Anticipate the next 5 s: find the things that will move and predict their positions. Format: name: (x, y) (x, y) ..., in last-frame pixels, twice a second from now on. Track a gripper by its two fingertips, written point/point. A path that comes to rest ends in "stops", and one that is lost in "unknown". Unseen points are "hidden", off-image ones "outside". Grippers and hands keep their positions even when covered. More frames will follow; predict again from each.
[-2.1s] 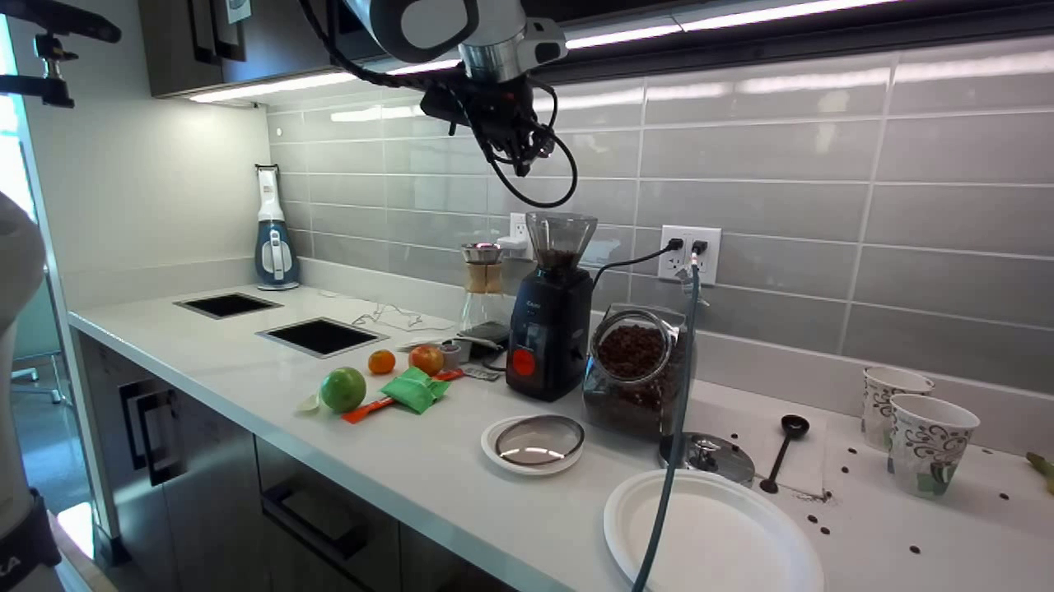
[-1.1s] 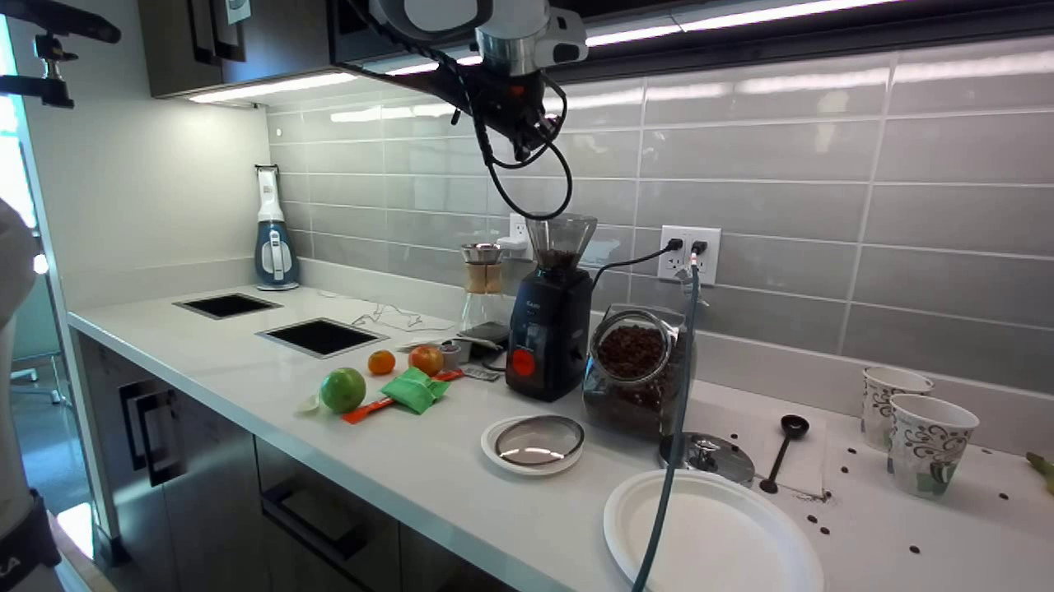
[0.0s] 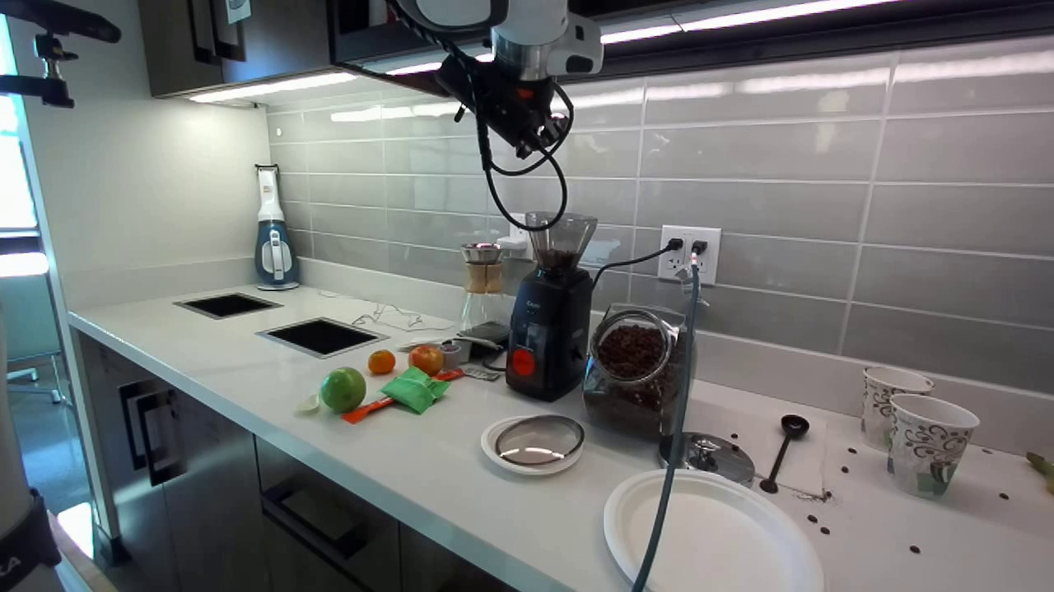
metal scoop: (543, 137) (532, 161) (525, 187) (537, 200) (544, 212) (544, 225) (545, 238) (566, 265) (598, 301) (615, 324) (625, 335)
gripper: (524, 157)/(523, 155) (511, 188)/(509, 187) (510, 210)/(508, 210) (530, 215)/(528, 215) (519, 231)/(517, 232) (524, 250)/(522, 251) (524, 248)/(521, 249) (553, 269)/(550, 271) (589, 302)/(586, 304) (623, 319)/(620, 321) (635, 333)/(632, 334)

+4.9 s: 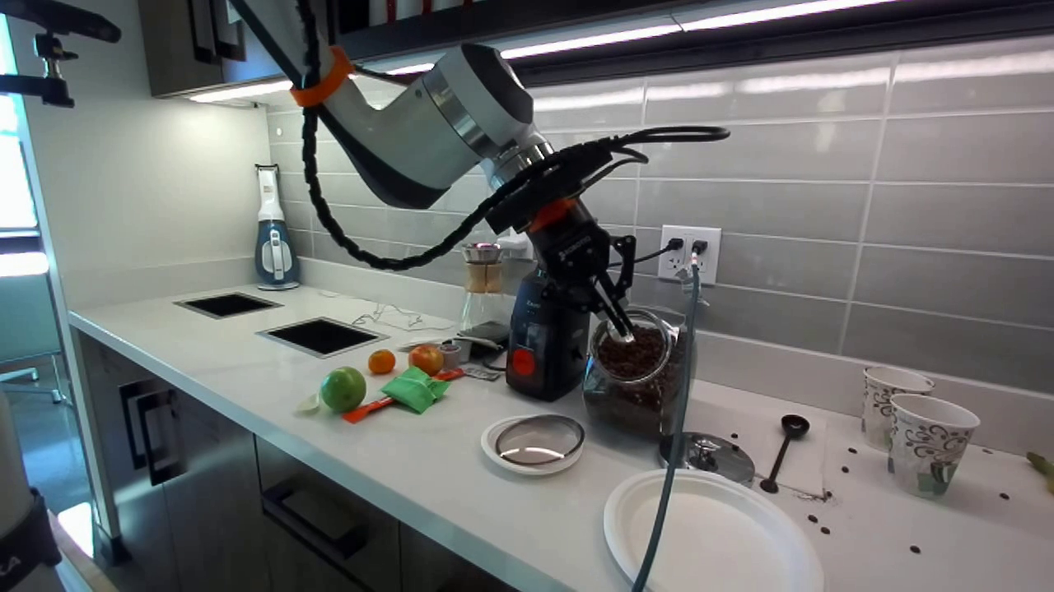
metal scoop: (622, 334) (631, 339) (634, 342) (630, 350) (623, 363) (622, 367) stops
gripper: (631, 330)/(628, 332) (648, 335)/(645, 337) (650, 341)/(648, 343) (646, 351)/(644, 352) (641, 365)/(639, 367) (639, 370)/(637, 372) (638, 371)/(629, 381) (636, 354)/(605, 388) (626, 341)/(583, 381) (616, 297)/(573, 340) (605, 247)/(560, 291)

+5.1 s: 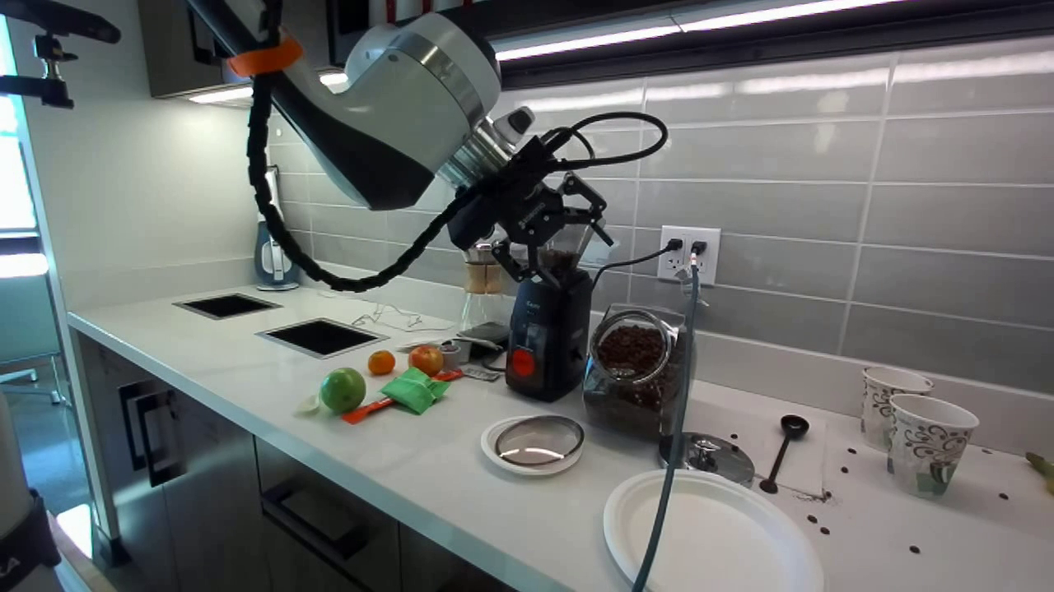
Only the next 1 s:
gripper: (608, 243)/(560, 284) (605, 238)/(547, 267) (581, 297)/(523, 305)

